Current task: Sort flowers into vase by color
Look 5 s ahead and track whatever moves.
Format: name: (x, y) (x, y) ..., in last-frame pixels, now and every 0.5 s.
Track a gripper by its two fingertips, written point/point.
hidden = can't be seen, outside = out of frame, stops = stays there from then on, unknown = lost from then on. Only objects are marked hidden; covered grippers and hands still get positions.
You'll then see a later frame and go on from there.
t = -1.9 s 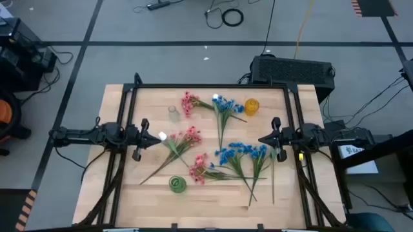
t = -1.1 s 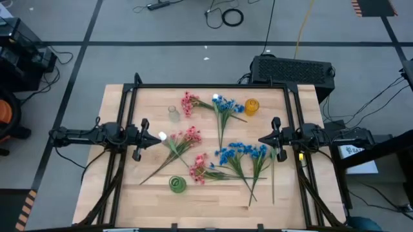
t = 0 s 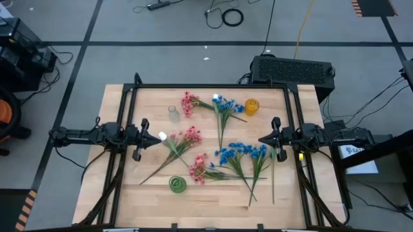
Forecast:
robot's left gripper: (161, 142)/(161, 142) (161, 142)/(161, 142) (161, 142)/(161, 142) (161, 142)/(161, 142) (161, 142)/(161, 142) (161, 141)/(161, 142) (161, 140)/(161, 141) (158, 129)/(158, 130) (157, 120)/(157, 120) (162, 115)/(162, 120) (176, 129)/(177, 136)
robot's right gripper: (258, 140)/(258, 140) (258, 140)/(258, 140) (258, 140)/(258, 140) (258, 140)/(258, 140) (258, 140)/(258, 140) (267, 119)/(267, 119) (250, 110)/(250, 110) (227, 135)/(228, 131) (216, 151)/(217, 141) (214, 154)/(215, 146) (215, 157)/(217, 147)

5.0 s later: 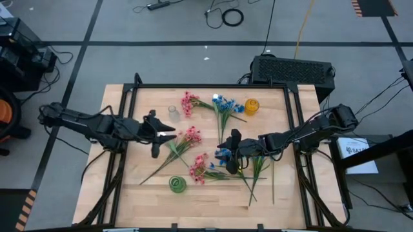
blue flower bunch: (226, 114) (226, 114) (226, 114) (226, 114) (226, 114) (226, 114) (221, 115) (217, 107) (212, 109) (207, 113) (207, 114)
robot's left gripper: (176, 129)/(177, 136) (178, 123)/(180, 129) (181, 127)/(182, 133) (181, 119)/(183, 126) (181, 118)/(184, 124) (181, 118)/(184, 124) (181, 118)/(184, 124) (181, 118)/(183, 125) (189, 124)/(190, 131) (206, 142)/(206, 149) (214, 140)/(213, 156)
robot's right gripper: (215, 157)/(217, 147) (219, 139)/(225, 126) (222, 136)/(229, 127) (219, 130)/(225, 125) (218, 132)/(227, 128) (221, 129)/(228, 127) (224, 129)/(226, 129) (224, 120)/(224, 120) (215, 111)/(215, 111) (209, 135)/(209, 135) (210, 134)/(210, 133)

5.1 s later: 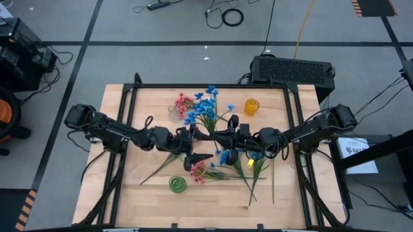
blue flower bunch: (207, 114) (207, 114) (206, 114) (208, 113) (197, 107) (193, 110) (194, 117) (192, 120) (190, 118) stops
robot's left gripper: (214, 139)/(213, 155) (217, 134)/(217, 149) (218, 138)/(217, 149) (218, 144)/(217, 145) (208, 134)/(208, 135) (208, 140)/(208, 141) (208, 140)/(208, 141) (208, 143)/(208, 145) (203, 135)/(201, 150) (202, 128)/(200, 145) (203, 130)/(202, 142)
robot's right gripper: (210, 134)/(210, 133) (210, 134)/(210, 133) (210, 134)/(210, 133) (210, 134)/(210, 133) (218, 138)/(220, 129) (207, 151)/(209, 138) (204, 146)/(205, 141) (204, 144)/(204, 144) stops

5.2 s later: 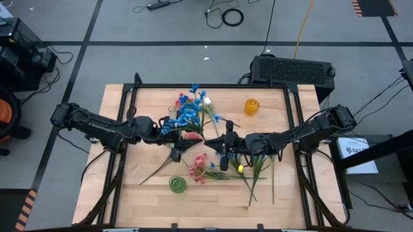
blue flower bunch: (190, 115) (186, 113) (176, 104) (168, 100) (167, 103) (168, 103) (173, 99) (178, 95) (190, 97) (206, 102) (212, 104)
robot's left gripper: (203, 130)/(203, 139) (203, 132)/(203, 132) (183, 111)/(184, 112) (178, 113)/(178, 114) (178, 108)/(178, 109) (177, 107)/(178, 108) (177, 107)/(177, 108) (182, 103)/(182, 104) (201, 105)/(201, 106) (212, 113)/(212, 115) (213, 114)/(213, 115)
robot's right gripper: (204, 142)/(204, 142) (204, 144)/(205, 141) (208, 148)/(210, 137) (209, 149)/(212, 139) (214, 149)/(216, 140) (215, 148)/(217, 139) (225, 137)/(229, 129) (228, 133)/(231, 124) (225, 119)/(228, 110) (221, 120)/(223, 107) (215, 121)/(216, 108)

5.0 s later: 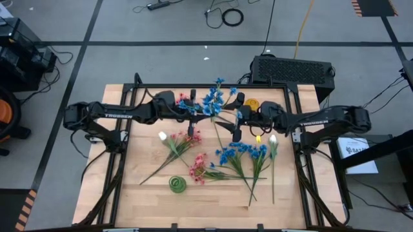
blue flower bunch: (212, 104) (190, 84) (165, 67) (167, 77) (179, 87) (182, 89) (185, 88) (201, 90) (225, 96) (230, 102) (248, 81)
robot's left gripper: (213, 114)/(213, 115) (192, 93)/(193, 94) (170, 78)/(170, 79) (183, 97)/(183, 98) (188, 102)/(188, 103) (188, 103)/(188, 104) (188, 102)/(187, 108) (179, 100)/(178, 113) (179, 107)/(178, 120) (183, 113)/(183, 126) (188, 115)/(187, 128)
robot's right gripper: (215, 121)/(216, 108) (214, 122)/(216, 108) (214, 123)/(216, 110) (212, 110)/(214, 97) (186, 107)/(185, 92) (180, 104)/(179, 95) (181, 101)/(181, 100) (197, 99)/(197, 99) (219, 107)/(219, 107) (224, 108)/(224, 107) (241, 87)/(241, 87)

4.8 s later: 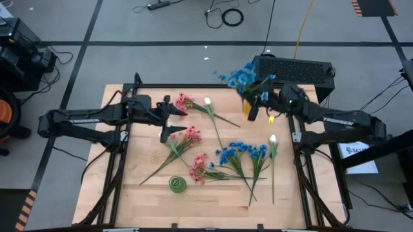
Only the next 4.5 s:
blue flower bunch: (244, 82) (255, 79) (261, 75) (263, 73) (265, 72) (260, 73) (256, 76) (255, 81) stops
robot's right gripper: (237, 90)/(237, 90) (246, 87)/(246, 87) (252, 81)/(252, 80) (254, 79)/(254, 79) (256, 79)/(256, 79) (252, 80)/(252, 80) (250, 83)/(250, 83) (249, 88)/(251, 87) (247, 92)/(253, 88) (253, 95)/(262, 90)

